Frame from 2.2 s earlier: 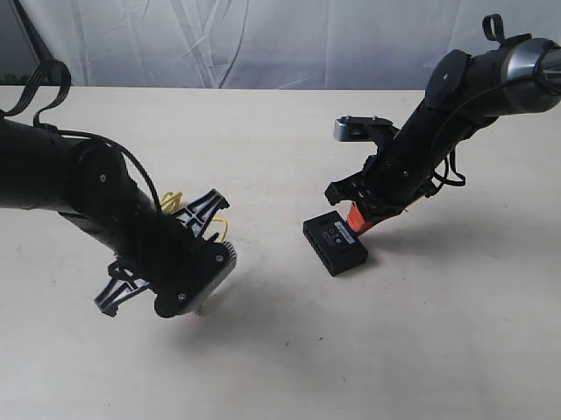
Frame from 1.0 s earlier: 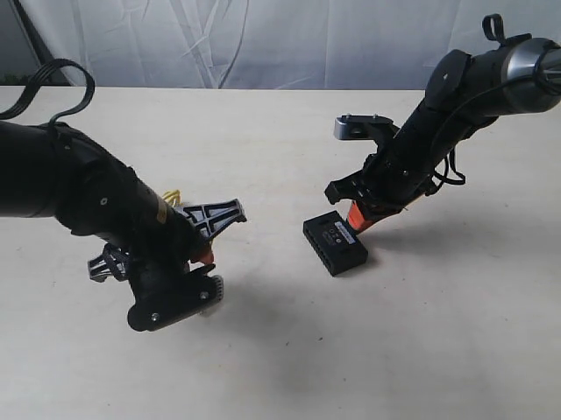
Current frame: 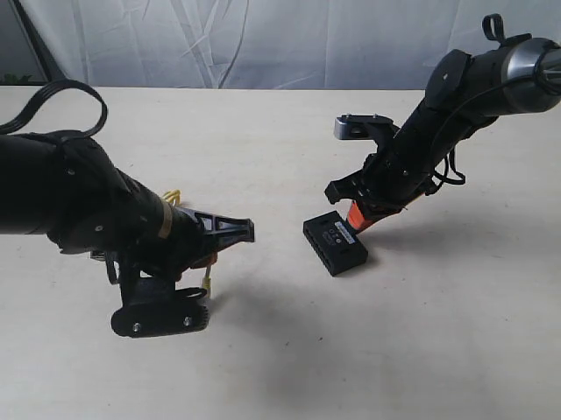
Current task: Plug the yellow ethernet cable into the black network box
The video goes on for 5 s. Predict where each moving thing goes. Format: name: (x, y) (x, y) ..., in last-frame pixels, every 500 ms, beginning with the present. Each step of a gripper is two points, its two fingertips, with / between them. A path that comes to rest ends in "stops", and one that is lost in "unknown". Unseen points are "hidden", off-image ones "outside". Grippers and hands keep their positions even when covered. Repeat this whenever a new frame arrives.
yellow ethernet cable: (174, 232) (174, 233) (170, 237) (146, 245) (118, 273) (146, 289) (157, 301) (159, 315) (171, 323) (188, 326) (206, 329)
robot's left gripper: (216, 257)/(191, 259) (226, 265)/(202, 266) (222, 272)/(218, 273) (226, 275)/(224, 279) (215, 240)/(215, 243) (239, 242)/(239, 245) (250, 245)/(251, 248) (247, 256)/(248, 259) (255, 256)/(256, 258) (251, 263)/(253, 265) (266, 256)/(267, 259)
robot's right gripper: (352, 230)/(352, 230) (352, 230)/(352, 230) (352, 230)/(352, 230) (352, 230)/(352, 230) (351, 230)/(351, 230) (344, 228)/(344, 228) (341, 226)/(341, 226) (340, 225)/(340, 225) (348, 212)/(348, 212) (364, 198)/(364, 198) (353, 216)/(353, 216)

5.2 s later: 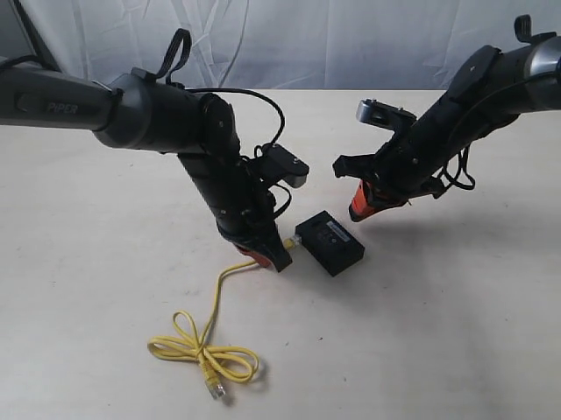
yellow ethernet cable: (213, 331) (214, 330) (216, 326) (220, 320) (226, 315) (227, 305) (229, 306) (230, 309) stops
black network box: (330, 243) (330, 243) (330, 243) (331, 243) (334, 243) (331, 242) (331, 242) (332, 243) (335, 245) (340, 248) (342, 248)
robot's left gripper: (268, 260)/(270, 263) (267, 259)/(268, 262) (264, 256)/(266, 259) (274, 258)/(275, 261) (275, 243)/(277, 246) (259, 235)/(260, 238) (267, 245)/(268, 248) (270, 244)/(271, 246) (276, 249)/(277, 251) (281, 250)/(281, 253) (280, 250)/(281, 253)
robot's right gripper: (352, 216)/(352, 216) (345, 214)/(345, 214) (341, 218)/(341, 218) (341, 219)/(341, 219) (341, 220)/(341, 220) (342, 220)/(342, 220) (343, 220)/(343, 220) (342, 221)/(342, 221) (340, 222)/(340, 222) (334, 223)/(334, 223) (359, 202)/(359, 202)

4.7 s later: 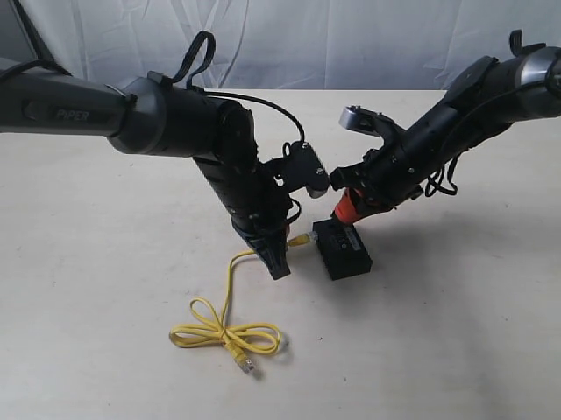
black network box: (342, 249) (342, 248) (338, 248) (337, 248) (337, 248) (337, 247) (337, 246) (337, 247) (331, 250) stops
robot's right gripper: (334, 222)/(334, 222) (361, 210)/(361, 210) (350, 230)/(350, 230) (349, 229)/(349, 229) (349, 229)/(349, 229) (349, 229)/(349, 229) (349, 229)/(349, 229) (348, 228)/(348, 228) (339, 233)/(339, 233) (333, 234)/(333, 234) (344, 231)/(344, 231)

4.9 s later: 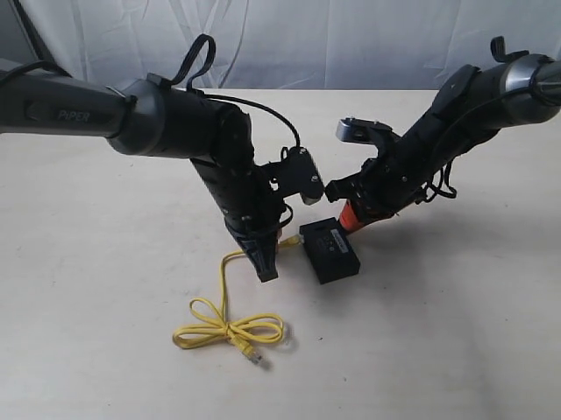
robot's left gripper: (274, 251)/(275, 254) (281, 247)/(282, 250) (280, 248)/(281, 250) (281, 247)/(282, 250) (280, 250)/(281, 253) (282, 250)/(283, 252) (282, 241)/(286, 255) (280, 235)/(288, 261) (283, 215)/(290, 239) (278, 227)/(279, 227) (224, 222)/(224, 223)
robot's right gripper: (337, 232)/(337, 232) (359, 225)/(359, 225) (346, 230)/(346, 230) (373, 225)/(373, 225) (345, 233)/(345, 233) (363, 211)/(363, 211) (362, 213)/(362, 213) (362, 213)/(362, 213) (362, 213)/(362, 213) (363, 213)/(363, 213) (358, 215)/(358, 215)

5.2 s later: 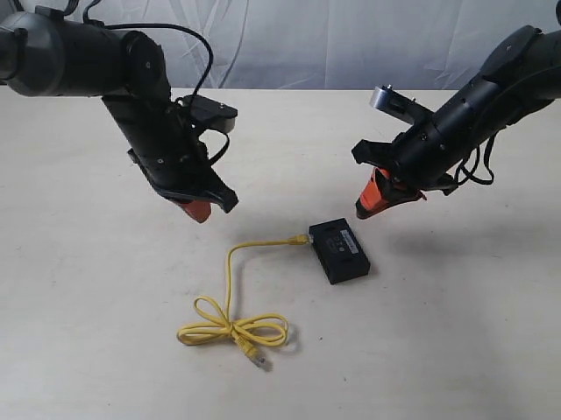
robot's left gripper: (206, 217)/(206, 218) (193, 180)/(193, 180) (168, 163)/(168, 163) (104, 154)/(104, 155) (37, 147)/(38, 148) outside outside outside outside outside outside
robot's right gripper: (357, 211)/(357, 211) (388, 211)/(388, 211) (421, 193)/(421, 193) (474, 208)/(474, 208) (537, 168)/(537, 168) outside stops

